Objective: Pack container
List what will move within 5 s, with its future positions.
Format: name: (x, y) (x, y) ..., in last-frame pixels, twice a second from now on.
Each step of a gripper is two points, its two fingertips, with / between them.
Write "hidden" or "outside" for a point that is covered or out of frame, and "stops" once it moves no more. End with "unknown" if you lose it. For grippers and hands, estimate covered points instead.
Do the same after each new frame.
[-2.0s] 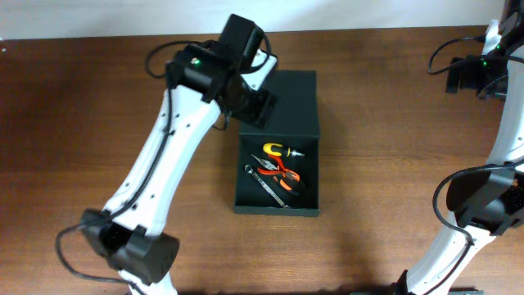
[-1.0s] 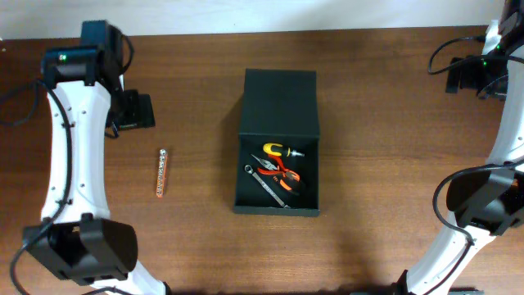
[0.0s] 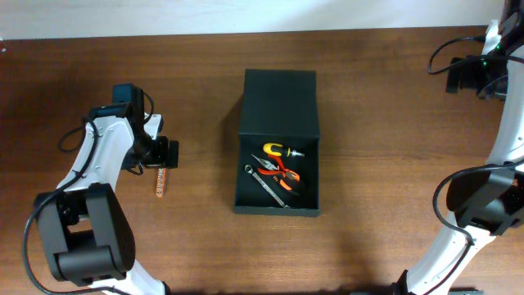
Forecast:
robot's left gripper: (137, 166)/(175, 165) (138, 171)/(176, 170) (144, 171)/(181, 172) (137, 173)/(174, 171) (139, 177)/(175, 175) (141, 180)/(176, 177) (142, 178)/(177, 176) (141, 176)/(176, 174) (141, 176)/(176, 174) (141, 178)/(176, 176) (144, 177)/(179, 178)

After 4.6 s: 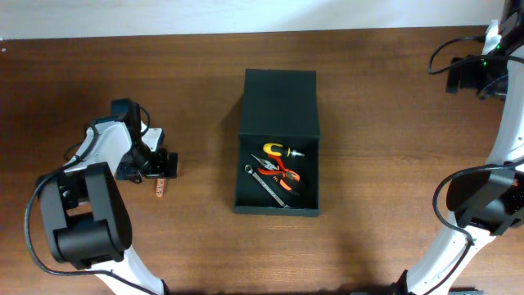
orange socket rail: (161, 173) (161, 173) (161, 173) (160, 173) (158, 169) (151, 137) (198, 109) (269, 131) (272, 144) (272, 167) (274, 173)
robot's left gripper: (142, 178)/(177, 177) (144, 177)/(179, 178) (148, 178)/(174, 178) (154, 176)/(168, 176) (159, 175)/(163, 175) (152, 145)/(157, 145) (191, 103)/(196, 104) (268, 129)/(272, 133) (270, 146)/(274, 150) (272, 167)/(275, 170) (273, 170)/(279, 176)

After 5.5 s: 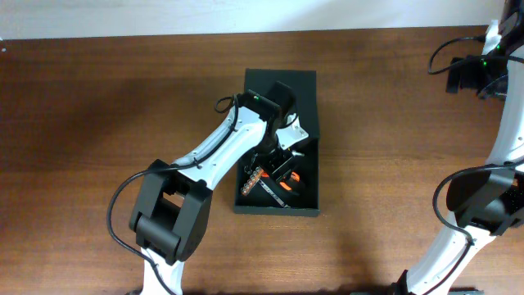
robot's left gripper: (269, 160)/(288, 179) (288, 84)/(316, 115) (192, 41)/(236, 57) (145, 51)/(192, 52) (148, 52)/(194, 53) (183, 84)/(219, 79) (202, 88)/(211, 86) (208, 78)/(208, 78) (223, 102)/(223, 102) (227, 103)/(227, 103) (231, 106)/(231, 106)
robot's right gripper: (451, 90)/(499, 97) (451, 90)/(499, 97) (451, 90)/(499, 97) (452, 87)/(500, 94) (440, 80)/(485, 89) (421, 55)/(457, 67) (414, 57)/(424, 60) (385, 97)/(385, 97) (372, 99)/(372, 99) (351, 103)/(351, 103) (342, 107)/(342, 107)

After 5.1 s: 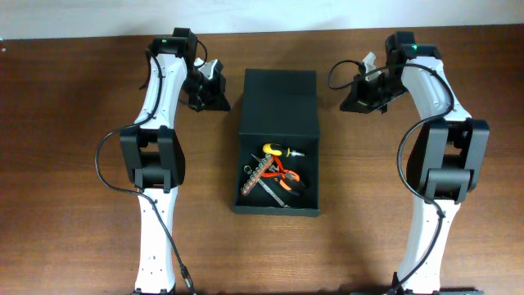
dark hinged box lid: (280, 102) (280, 102) (280, 102) (280, 102) (280, 102) (280, 102) (279, 100) (281, 93) (284, 84) (283, 100) (281, 122)
robot's left gripper: (232, 107)/(232, 107) (239, 109)/(239, 109) (244, 116)/(244, 116) (244, 116)/(244, 116) (244, 116)/(244, 116) (245, 116)/(245, 116) (248, 113)/(248, 113) (258, 103)/(258, 103) (248, 101)/(248, 101) (246, 83)/(246, 83) (251, 74)/(251, 74)
robot's right gripper: (342, 108)/(342, 108) (336, 113)/(336, 113) (335, 114)/(335, 114) (328, 113)/(328, 113) (320, 120)/(320, 121) (316, 120)/(316, 120) (312, 114)/(312, 114) (308, 107)/(308, 107) (318, 95)/(318, 95) (320, 88)/(320, 88) (324, 97)/(324, 97)

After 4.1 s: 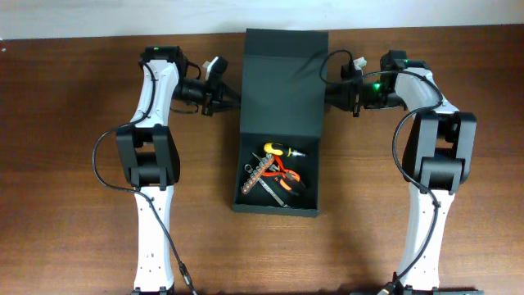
dark hinged box lid: (284, 83) (282, 104) (281, 126) (279, 147) (279, 157) (278, 166) (278, 174) stops
robot's left gripper: (248, 99)/(248, 99) (245, 79)/(245, 79) (254, 72)/(254, 72) (253, 64)/(253, 64) (220, 77)/(220, 77) (154, 76)/(154, 76) (135, 72)/(135, 72) (120, 77)/(153, 75) (110, 77)/(163, 75) stops
robot's right gripper: (318, 95)/(318, 95) (321, 86)/(321, 86) (324, 98)/(324, 98) (325, 99)/(325, 99) (342, 119)/(342, 119) (423, 117)/(428, 117) (444, 142)/(462, 144) (425, 157)/(484, 163) stops

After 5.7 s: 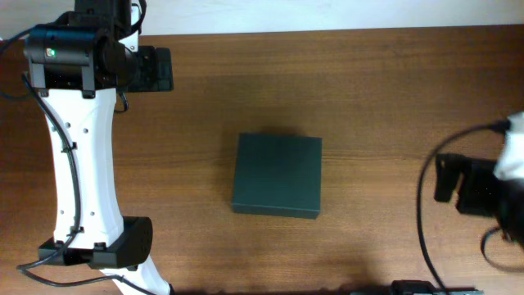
robot's right gripper: (440, 157)/(504, 163) (460, 122)/outside (426, 141)/(488, 137) (410, 164)/(469, 157) (406, 167)/(463, 161) (392, 166)/(442, 160) (383, 168)/(429, 163) (366, 179)/(407, 173) stops

